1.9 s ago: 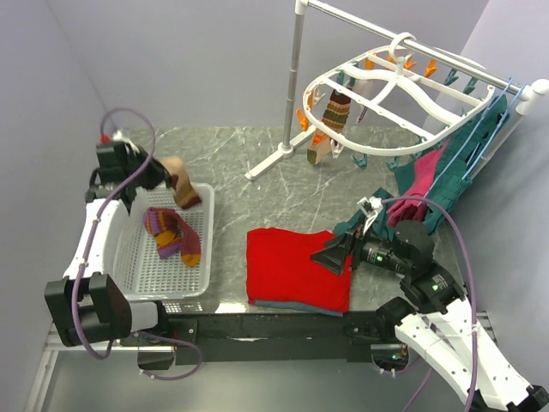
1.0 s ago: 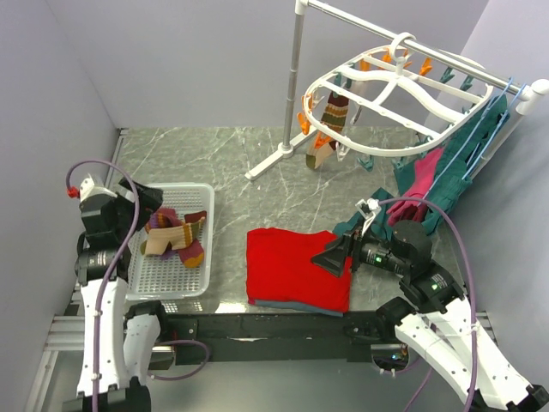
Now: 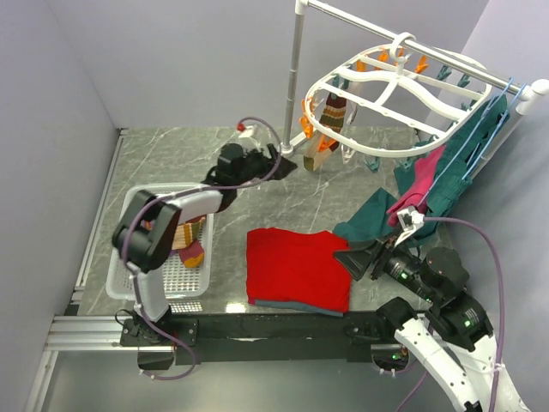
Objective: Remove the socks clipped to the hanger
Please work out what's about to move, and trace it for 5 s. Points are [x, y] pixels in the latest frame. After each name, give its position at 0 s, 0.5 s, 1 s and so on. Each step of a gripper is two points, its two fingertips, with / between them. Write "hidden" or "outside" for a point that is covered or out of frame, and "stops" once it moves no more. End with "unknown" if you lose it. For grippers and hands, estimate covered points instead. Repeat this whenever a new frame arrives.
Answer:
tan striped sock: [327, 131] [327, 130] [325, 130] [323, 139] [309, 146] [299, 153] [295, 158] [300, 151] [304, 147] [298, 151] [303, 158]
white sock with black stripes: [353, 105] [351, 105] [351, 106] [351, 106] [341, 104] [334, 108] [330, 112] [332, 107] [337, 104] [343, 113] [343, 113]
white oval clip hanger: [397, 99] [397, 99] [397, 99] [399, 99] [394, 98] [390, 101] [383, 104] [385, 100] [392, 96] stops
robot's left gripper: [282, 164]/[298, 165] [310, 135]/[327, 150] [322, 135]/[331, 144] [324, 148]/[324, 148] [311, 141]/[311, 141] [295, 163]/[295, 163] [294, 166]/[294, 166] [302, 151]/[303, 151] [300, 150]/[301, 150] [291, 156]/[292, 156] [304, 171]/[305, 171]
robot's right gripper: [333, 249]/[349, 242] [341, 254]/[358, 248] [344, 257]/[362, 251] [344, 259]/[361, 253] [341, 260]/[357, 253] [336, 256]/[352, 249] stops

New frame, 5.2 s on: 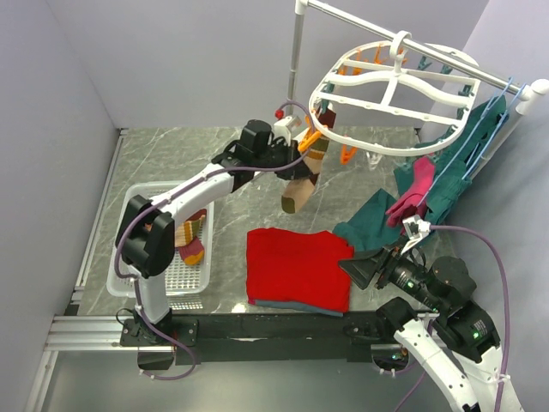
tan striped sock: [310, 162] [328, 146] [345, 126] [323, 124] [332, 139] [315, 119] [340, 141] [322, 118] [331, 128] [334, 123] [334, 129]
white sock with black stripes: [341, 110] [347, 108] [354, 108] [346, 103] [351, 112] [338, 103] [356, 113] [350, 98] [357, 106] [358, 102] [358, 107]
white oval clip hanger: [395, 98] [401, 96] [408, 95] [398, 96] stops
robot's left gripper: [312, 174]/[313, 175] [318, 183]/[320, 184] [307, 187]/[322, 190] [308, 179]/[324, 179] [291, 192]/[307, 192] [293, 156]/[304, 161] [294, 150]/[302, 157] [329, 141]/[335, 147] [311, 151]/[322, 158] [325, 134]/[336, 142] [332, 144]/[332, 144]
robot's right gripper: [337, 258]/[352, 251] [337, 258]/[353, 251] [338, 258]/[353, 251] [338, 258]/[354, 252] [338, 258]/[353, 252] [338, 258]/[354, 252] [338, 258]/[355, 252] [344, 259]/[361, 252] [347, 261]/[364, 255] stops

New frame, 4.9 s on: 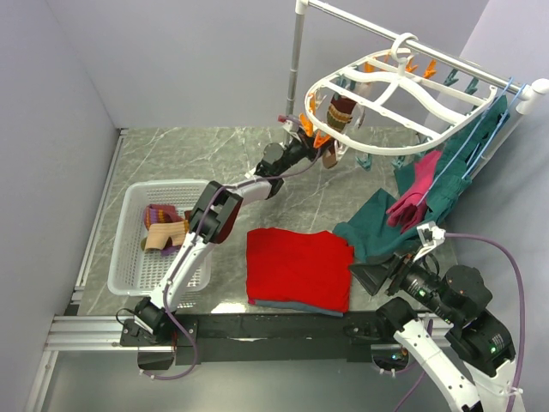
tan striped sock: [335, 128] [324, 134] [312, 147] [318, 171] [326, 185] [333, 192] [334, 195] [335, 197] [335, 198] [335, 204] [339, 205]
white sock with black stripes: [358, 106] [361, 109] [335, 112] [324, 120] [308, 139] [303, 140] [323, 144] [316, 151] [324, 148] [321, 150] [322, 157]
white sock with black stripes: hidden [371, 99] hidden hidden [303, 126] [292, 124] [305, 131] [299, 135] [304, 133] [304, 132] [304, 137]
robot's left gripper: [333, 141]/[334, 141] [318, 150]/[318, 150] [310, 163]/[310, 163] [321, 193]/[321, 193] [328, 210]/[328, 210] [334, 220]/[334, 220] [337, 221]/[337, 221] [331, 217]/[343, 231] [315, 165]/[330, 180] [332, 151]/[345, 160] [345, 139]/[356, 145]
robot's right gripper: [348, 261]/[365, 255] [345, 262]/[361, 256] [344, 259]/[361, 252] [339, 251]/[356, 244] [336, 240]/[351, 233] [339, 212]/[350, 211] [335, 207]/[341, 207] [337, 206]/[337, 206] [336, 208]/[336, 208] [339, 211]/[339, 211] [341, 213]/[341, 213]

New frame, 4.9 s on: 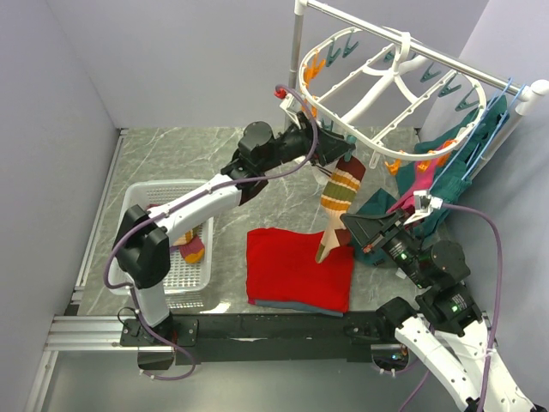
tan striped sock: [339, 205] [339, 210] [334, 257] [335, 252] [330, 254] [309, 242] [269, 214] [184, 193] [181, 218] [187, 241] [185, 242]
robot's left gripper: [344, 139]/[355, 146] [351, 138]/[354, 140] [350, 138]/[356, 142] [332, 159]/[344, 167] [316, 198]/[319, 215] [316, 242]/[314, 257] [264, 200]/[264, 200] [170, 185]/[170, 185] [148, 209]/[174, 194] [190, 182]/[213, 170] [282, 149]/[291, 154]
robot's right gripper: [340, 212]/[340, 212] [341, 214]/[341, 214] [338, 234]/[338, 234] [340, 231]/[340, 231] [335, 234]/[335, 234] [323, 246]/[323, 246] [321, 249]/[329, 242] [322, 252]/[331, 244] [321, 252]/[331, 244] [321, 252]/[331, 245] [325, 252]/[335, 245]

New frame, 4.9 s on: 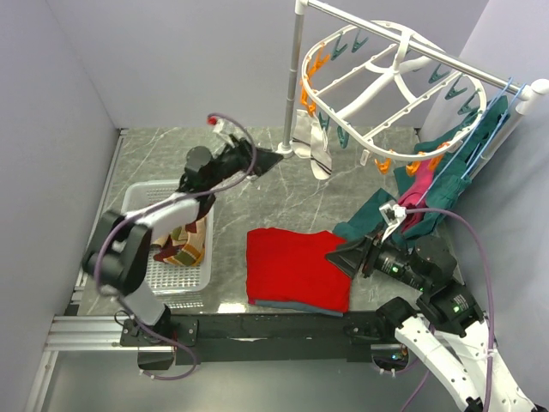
white sock with black stripes: [320, 149] [320, 149] [320, 150] [322, 151] [332, 162] [336, 174] [330, 178] [333, 180] [335, 183] [331, 194] [322, 211]
white sock with black stripes: [302, 134] [302, 134] [302, 134] [303, 134] [304, 136] [305, 141] [306, 149] [306, 149] [306, 149] [309, 152] [310, 156]
white oval clip hanger: [395, 90] [395, 90] [395, 90] [395, 90] [394, 90] [392, 90] [390, 91] [390, 91] [390, 90] [386, 87] [379, 81]
robot's left gripper: [273, 152]/[284, 156] [311, 152]/[315, 162] [307, 146]/[318, 156] [317, 147]/[322, 154] [326, 160]/[326, 160] [333, 178]/[333, 178] [326, 181]/[326, 181] [325, 183]/[325, 183] [329, 188]/[329, 188] [331, 191]/[331, 191] [323, 201]/[323, 201]
robot's right gripper: [324, 252]/[334, 245] [329, 252]/[339, 246] [331, 252]/[341, 246] [329, 249]/[340, 243] [338, 229]/[350, 223] [334, 194]/[350, 191] [312, 164]/[334, 162] [331, 138]/[347, 140] [323, 133]/[341, 135] [328, 131]/[339, 133] [334, 133]/[340, 134]

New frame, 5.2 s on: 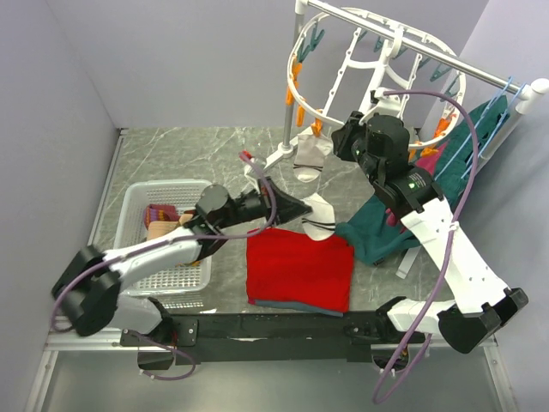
white sock with black stripes: [318, 216] [212, 197] [175, 225] [171, 242] stops
white sock with black stripes: [310, 157] [310, 154] [308, 157] [308, 156] [306, 157] [306, 162] [308, 161] [311, 161] [318, 177] [325, 189] [332, 202]
robot's left gripper: [311, 208]/[311, 208] [214, 197]/[214, 197] [169, 214]/[169, 214] [150, 223]/[163, 199] [218, 181]/[232, 171] [272, 168]/[287, 192] [296, 153]/[302, 176] [311, 168]/[312, 172] [323, 186]/[323, 186] [330, 202]/[330, 202] [337, 213]/[337, 213]
robot's right gripper: [334, 134]/[340, 135] [331, 138]/[336, 139] [329, 138]/[335, 138] [329, 138]/[334, 139] [326, 140]/[332, 140] [326, 142]/[332, 143] [327, 144]/[333, 144] [328, 145]/[334, 145] [320, 175]/[346, 174] [327, 187]/[353, 182] [320, 164]/[344, 162]

